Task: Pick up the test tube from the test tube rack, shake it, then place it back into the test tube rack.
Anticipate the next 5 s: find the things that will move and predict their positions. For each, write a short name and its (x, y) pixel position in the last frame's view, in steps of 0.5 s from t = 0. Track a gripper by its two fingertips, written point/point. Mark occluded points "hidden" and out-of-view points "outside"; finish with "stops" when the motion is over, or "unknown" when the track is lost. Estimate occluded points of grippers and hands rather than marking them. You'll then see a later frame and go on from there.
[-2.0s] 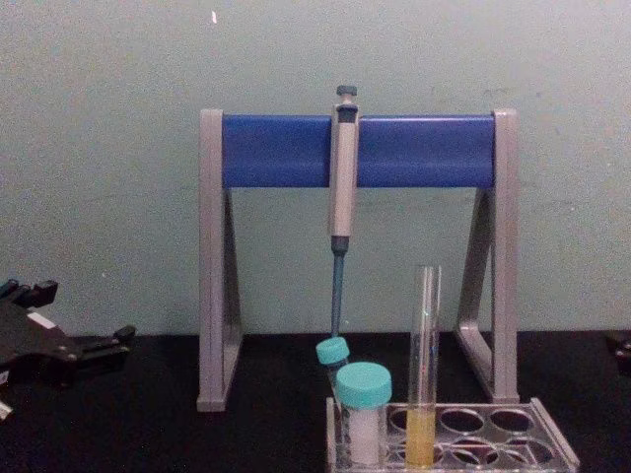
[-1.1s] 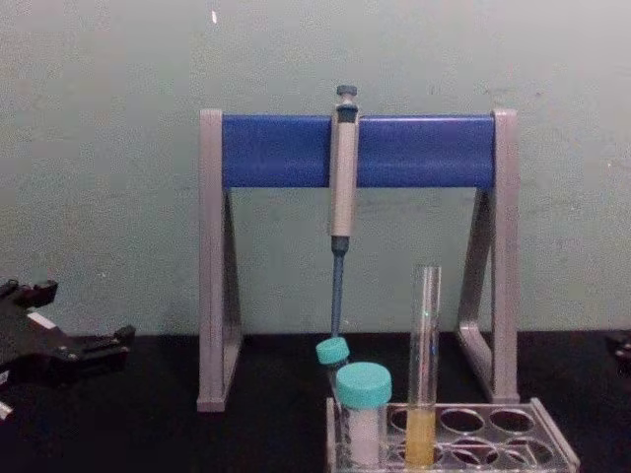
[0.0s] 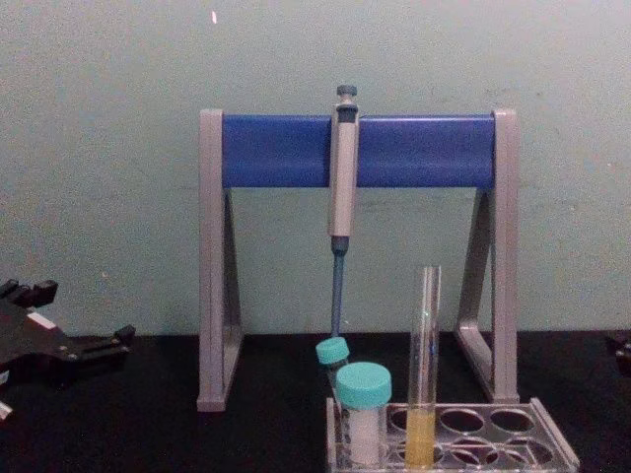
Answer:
robot's right gripper: (612, 338)/outside (599, 345)/outside (541, 345)/(614, 310) (473, 367)/(542, 336) (422, 352)/(486, 327) (386, 343)/(447, 323) (378, 350)/(438, 332) (377, 352)/(437, 334) (386, 347)/(428, 335) (404, 343)/(418, 339) (404, 343)/(418, 339)

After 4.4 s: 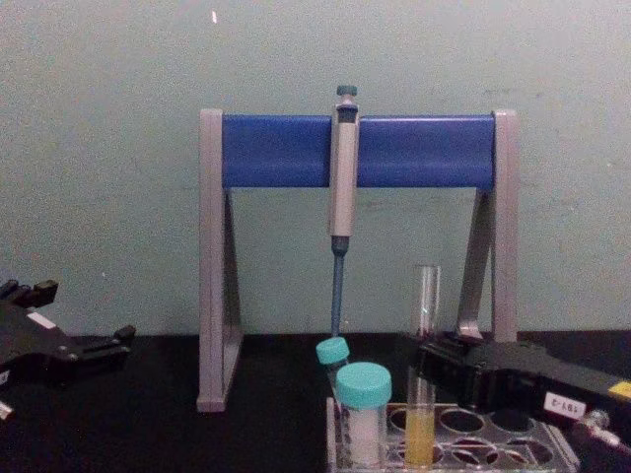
glass test tube with yellow liquid: (423, 388) (421, 387) (419, 386) (421, 366) (426, 330) (438, 279) (441, 252) (455, 249) (486, 258) (433, 271) (454, 245)
robot's right gripper: (401, 343)/(419, 338) (404, 343)/(418, 339) (400, 344)/(414, 338) (398, 337)/(413, 329) (405, 278)/(420, 270) (421, 228)/(436, 221) (421, 207)/(436, 201) (438, 198)/(453, 193) (479, 215)/(494, 209) (415, 222)/(430, 215) (438, 199)/(453, 194)

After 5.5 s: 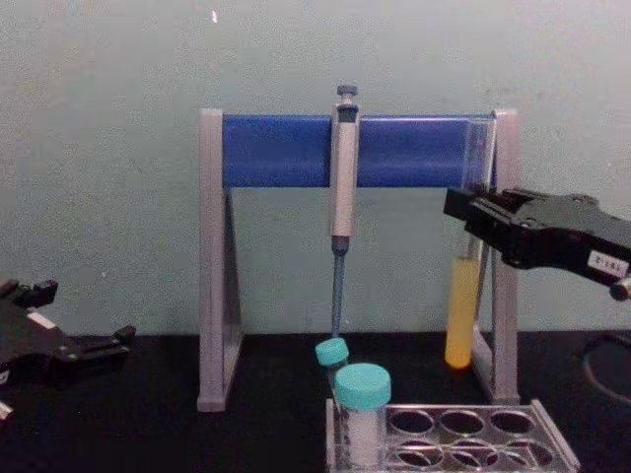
glass test tube with yellow liquid: (469, 243) (487, 259) (459, 283) (460, 260) (464, 244) (466, 242) (461, 246) (457, 251) (461, 243) (477, 237) (477, 240)
robot's right gripper: (454, 196)/(469, 191) (479, 210)/(494, 203) (425, 235)/(440, 228) (423, 204)/(438, 198) (451, 197)/(466, 192) (454, 194)/(469, 189) (497, 199)/(512, 193) (468, 218)/(483, 212) (442, 191)/(457, 186) (467, 191)/(482, 187) (464, 192)/(478, 188)

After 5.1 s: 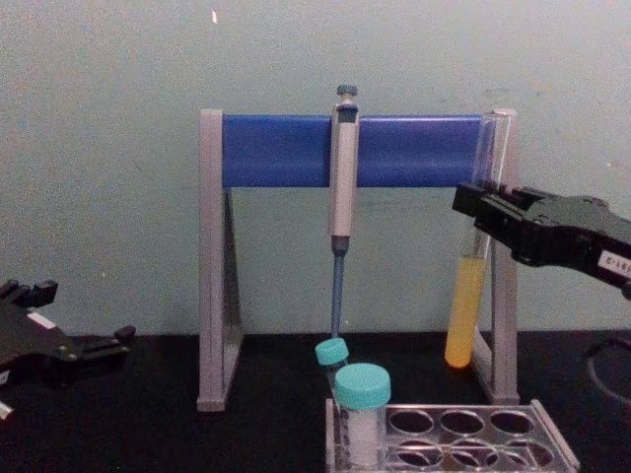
glass test tube with yellow liquid: (476, 240) (460, 255) (444, 283) (436, 318) (431, 343) (426, 362) (421, 382) (422, 390) (419, 390) (409, 389) (409, 389)
robot's right gripper: (463, 193)/(478, 189) (451, 202)/(465, 197) (424, 227)/(437, 220) (417, 262)/(430, 255) (412, 292)/(425, 284) (407, 316)/(420, 308) (402, 342)/(415, 333) (403, 352)/(416, 344) (400, 357)/(417, 346) (382, 364)/(428, 336) (377, 367)/(435, 332)

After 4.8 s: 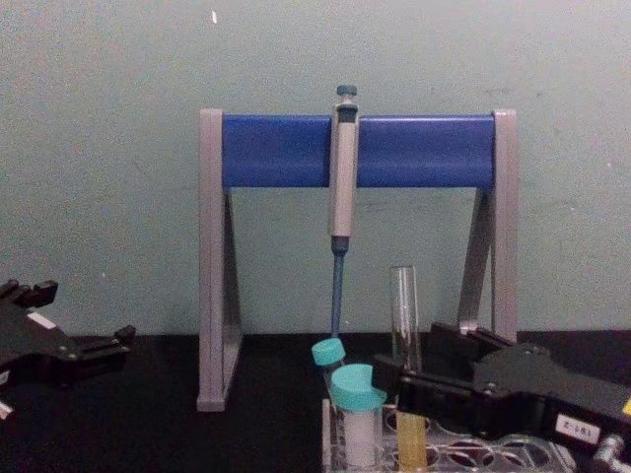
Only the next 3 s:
robot's right gripper: (377, 368)/(435, 333) (388, 317)/(447, 283) (540, 213)/(615, 188) (579, 337)/outside (571, 408)/outside stops

